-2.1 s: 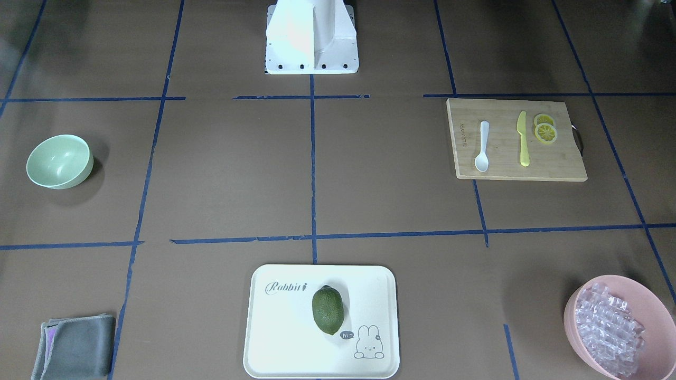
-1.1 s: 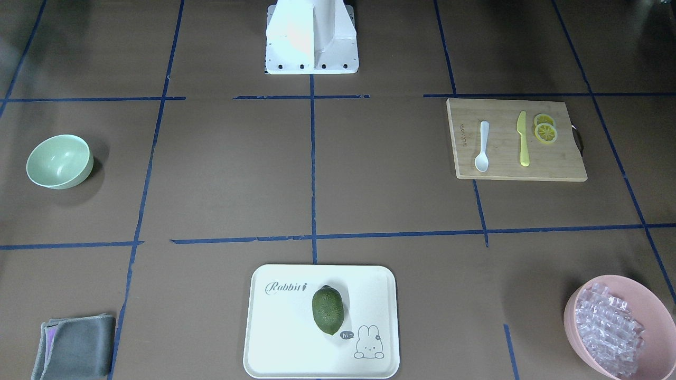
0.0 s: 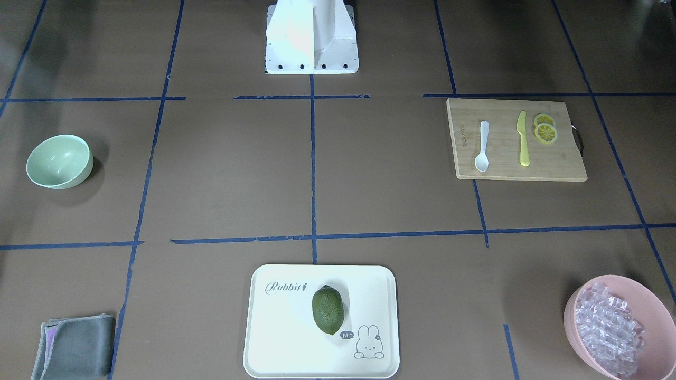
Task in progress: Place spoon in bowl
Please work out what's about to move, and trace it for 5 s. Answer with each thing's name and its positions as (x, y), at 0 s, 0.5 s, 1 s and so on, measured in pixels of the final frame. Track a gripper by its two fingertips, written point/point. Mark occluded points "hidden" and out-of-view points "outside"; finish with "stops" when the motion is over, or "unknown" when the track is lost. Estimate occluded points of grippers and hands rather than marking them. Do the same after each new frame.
mint green bowl: (60, 161) (60, 161) (60, 161) (83, 159) (130, 153) (192, 149) (298, 149) (308, 158) stops
robot's left gripper: outside outside outside outside outside outside outside outside outside outside/(664, 108) (641, 136)/(606, 124)
robot's right gripper: outside (20, 155)/outside (53, 160)/(17, 166) (53, 164)/(35, 167) (67, 164)/(65, 164) (180, 151)/(178, 151) (276, 150)/(274, 150) (286, 158)/(284, 158) (289, 158)/(286, 158) (298, 149)/(274, 149) (236, 134)/(202, 133)

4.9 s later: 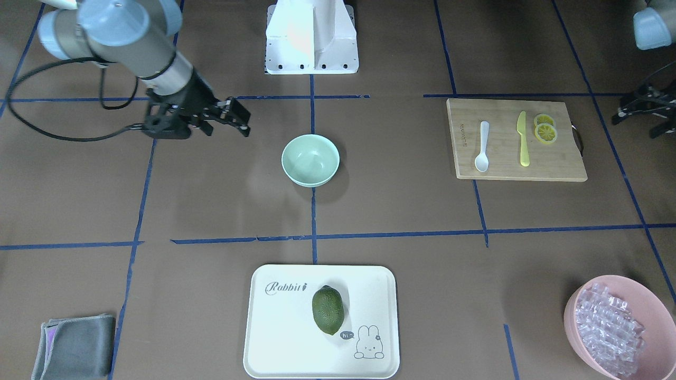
white plastic spoon: (483, 148) (483, 148) (483, 148) (483, 148) (483, 148) (483, 148) (484, 148) (465, 148) (429, 146) (374, 140) (325, 136)
robot's left gripper: (653, 134)/(617, 121) (574, 148)/(538, 136) (522, 158)/(488, 146) (504, 159)/(474, 147) (495, 152)/(470, 142) (493, 151)/(470, 142) (487, 149)/(478, 146) (479, 147)/(473, 145) (418, 143)/(412, 142) (344, 123)/(338, 123) (323, 135)/(317, 135)
robot's right gripper: (248, 133)/(214, 133) (164, 138)/(128, 139) (119, 136)/(82, 140) (114, 139)/(77, 142) (115, 139)/(78, 143) (115, 139)/(78, 143) (114, 139)/(77, 143) (110, 140)/(73, 143) (94, 142)/(57, 144) stops

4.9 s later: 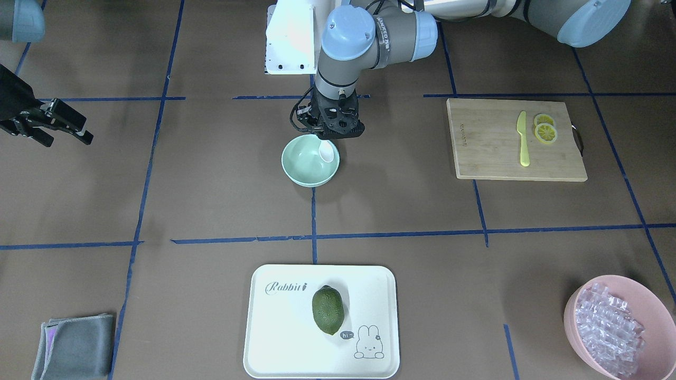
white plastic spoon: (326, 135) (319, 142) (312, 148) (308, 152) stops
robot's left gripper: (325, 133)/(318, 134) (314, 139)/(308, 140) (317, 143)/(299, 144) (372, 154)/(342, 156) (502, 161)/(470, 158) (665, 157)/(628, 150) outside outside outside outside outside
robot's right gripper: (91, 141)/(54, 143) (91, 141)/(54, 143) (91, 142)/(54, 144) (77, 146)/(40, 147) (4, 162)/outside outside outside outside stops

